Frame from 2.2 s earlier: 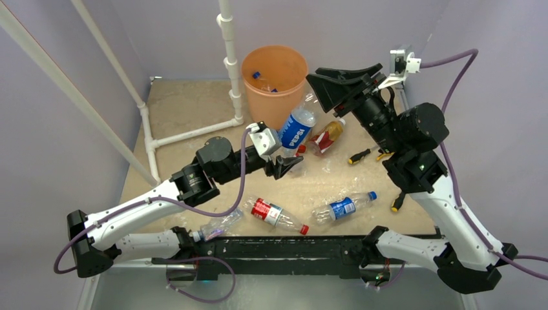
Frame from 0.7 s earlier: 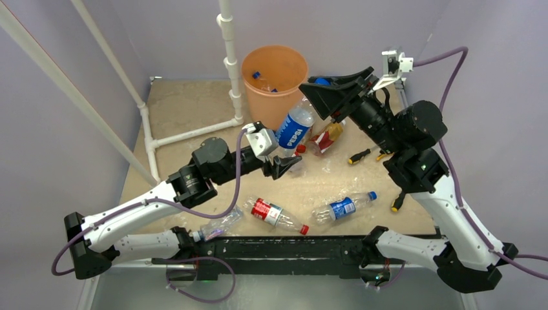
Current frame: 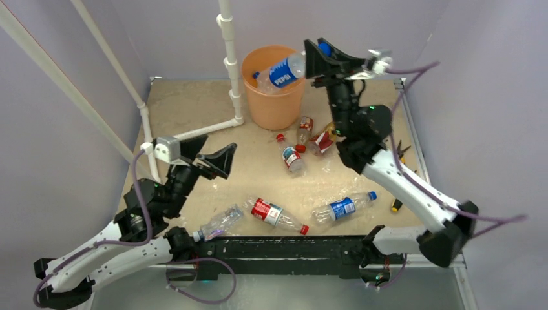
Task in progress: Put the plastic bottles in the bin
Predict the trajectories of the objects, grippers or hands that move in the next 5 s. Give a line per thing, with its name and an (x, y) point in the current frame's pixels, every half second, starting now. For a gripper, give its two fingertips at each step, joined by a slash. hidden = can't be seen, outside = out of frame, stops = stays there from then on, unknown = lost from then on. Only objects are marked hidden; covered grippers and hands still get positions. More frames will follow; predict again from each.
Pepsi bottle with blue label: (289, 69) (267, 56) (264, 64) (263, 74) (263, 84) (263, 88) stops
robot's left gripper: (209, 134)/(236, 143) (204, 143)/(231, 147) (206, 147)/(232, 150) (210, 150)/(236, 154) (216, 152)/(242, 156) (217, 153)/(243, 157) (219, 156)/(243, 153) (218, 173)/(241, 164) (229, 183)/(253, 178) (255, 193)/(275, 198) (246, 191)/(265, 193)
robot's right gripper: (308, 39)/(319, 38) (277, 24)/(288, 23) (262, 39)/(272, 38) (258, 49)/(267, 48) (254, 51)/(269, 48) (261, 22)/(281, 21) (325, 59)/(344, 61) (307, 142)/(322, 140) (299, 170)/(312, 167) (303, 182)/(312, 177) (304, 175)/(315, 175)

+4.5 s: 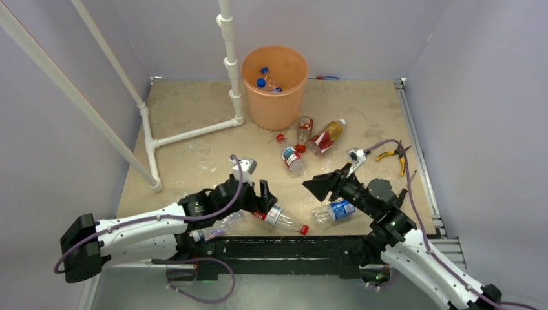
clear water bottle with red cap: (290, 156) (290, 156) (290, 156) (290, 156) (288, 157) (284, 158) (289, 153) (301, 164) (301, 167) stops
robot's left gripper: (256, 193)/(276, 199) (246, 191)/(265, 192) (248, 189)/(269, 192) (247, 190)/(267, 192) (249, 190)/(268, 193) (250, 190)/(269, 193) (244, 174)/(265, 175) (277, 155)/(292, 172) (292, 161)/(300, 175) (298, 165)/(303, 174) (296, 165)/(299, 173)
robot's right gripper: (304, 182)/(313, 177) (303, 174)/(315, 174) (287, 148)/(301, 148) (282, 150)/(296, 148) (281, 161)/(294, 158) (283, 164)/(291, 162) (293, 155)/(300, 152) (301, 172)/(305, 166) (298, 178)/(301, 170) (298, 180)/(301, 171) (295, 185)/(303, 162)

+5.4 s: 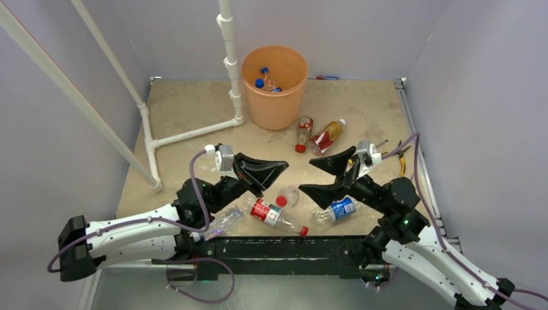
clear water bottle with red cap: (288, 196) (297, 187) (292, 187) (286, 187) (285, 185) (289, 168) (285, 158) (275, 169) (275, 175) (277, 178) (275, 181)
robot's left gripper: (287, 162)/(287, 163) (282, 164)/(283, 165) (261, 166)/(269, 169) (253, 169)/(270, 175) (250, 170)/(268, 176) (246, 168)/(265, 172) (237, 149)/(257, 161) (231, 151)/(246, 169) (245, 154)/(257, 181) (259, 157)/(268, 189) (281, 173)/(284, 188)
robot's right gripper: (299, 184)/(309, 160) (295, 164)/(313, 157) (291, 173)/(312, 170) (280, 196)/(299, 190) (283, 198)/(294, 194) (288, 179)/(295, 176) (285, 181)/(289, 173) (279, 187)/(281, 178) (282, 193)/(283, 183) (283, 199)/(283, 188) (283, 203)/(282, 192)

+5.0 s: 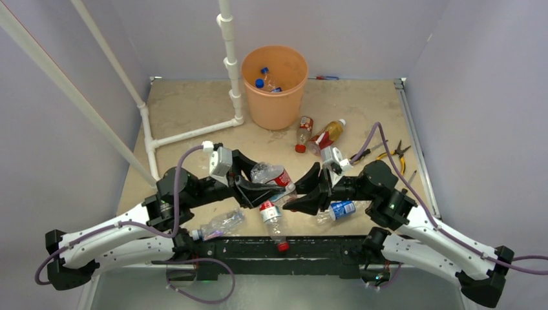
clear water bottle with red cap: (275, 182) (271, 176) (242, 144) (248, 144) (255, 145) (261, 144) (264, 143) (274, 111) (283, 82) hidden hidden
robot's left gripper: (282, 173)/(284, 186) (276, 163)/(279, 174) (233, 130)/(234, 136) (239, 130)/(236, 134) (245, 132)/(243, 135) (251, 132)/(249, 135) (255, 131)/(254, 134) (237, 133)/(231, 144) (211, 144)/(212, 148) (220, 161)/(236, 157) (221, 167)/(237, 163)
robot's right gripper: (283, 203)/(282, 192) (286, 205)/(285, 178) (312, 172)/(310, 147) (296, 154)/(290, 137) (289, 147)/(280, 130) (283, 146)/(276, 135) (279, 140)/(276, 134) (297, 135)/(296, 128) (284, 68)/(293, 67) (272, 46)/(283, 46) (284, 29)/(294, 30)

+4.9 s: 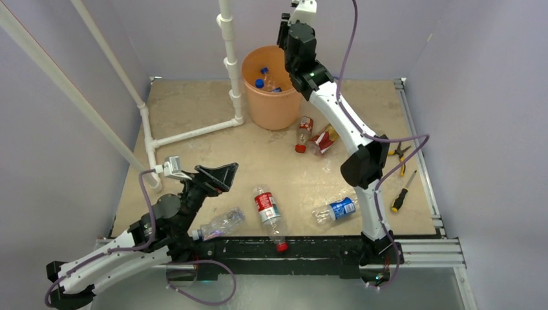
robot's left gripper: (220, 167)/(236, 163) (225, 169)/(243, 165) (229, 172)/(248, 169) (231, 173)/(249, 170) (234, 173)/(251, 170) (233, 175)/(250, 172) (224, 177)/(241, 171) (231, 183)/(254, 180) (247, 193)/(271, 193) (253, 196)/(277, 191) (257, 202)/(270, 199)
robot's right gripper: (284, 25)/(294, 26) (277, 46)/(286, 46) (269, 59)/(278, 58) (268, 71)/(276, 71) (264, 63)/(280, 62) (270, 42)/(289, 42) (274, 113)/(292, 107) (279, 192)/(292, 185) (282, 208)/(294, 202) (286, 201)/(298, 195) (292, 200)/(302, 194)

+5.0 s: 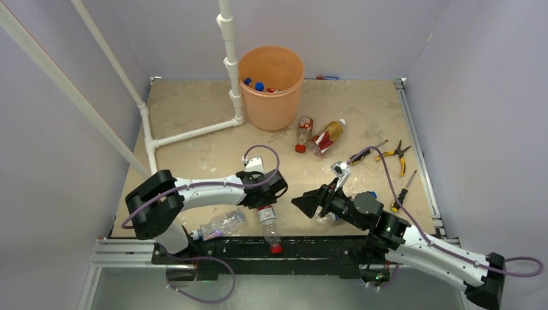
clear water bottle with red cap: (267, 218) (269, 195) (254, 168) (249, 159) (244, 157) (250, 157) (274, 151) (285, 160) (282, 174) (279, 175) (278, 171)
robot's left gripper: (258, 201)/(269, 198) (260, 177)/(267, 173) (234, 149)/(237, 142) (230, 143)/(232, 137) (225, 142)/(226, 135) (222, 151)/(229, 132) (217, 152)/(244, 154) (250, 160)/(263, 190) (279, 166)/(281, 198) (281, 171)/(283, 189) (286, 171)/(287, 181)
robot's right gripper: (292, 200)/(303, 194) (297, 193)/(306, 183) (298, 181)/(301, 170) (279, 176)/(282, 167) (272, 174)/(274, 170) (278, 171)/(281, 167) (297, 150)/(305, 147) (305, 156)/(313, 150) (289, 167)/(295, 159) (285, 169)/(290, 160) (291, 166)/(304, 143)

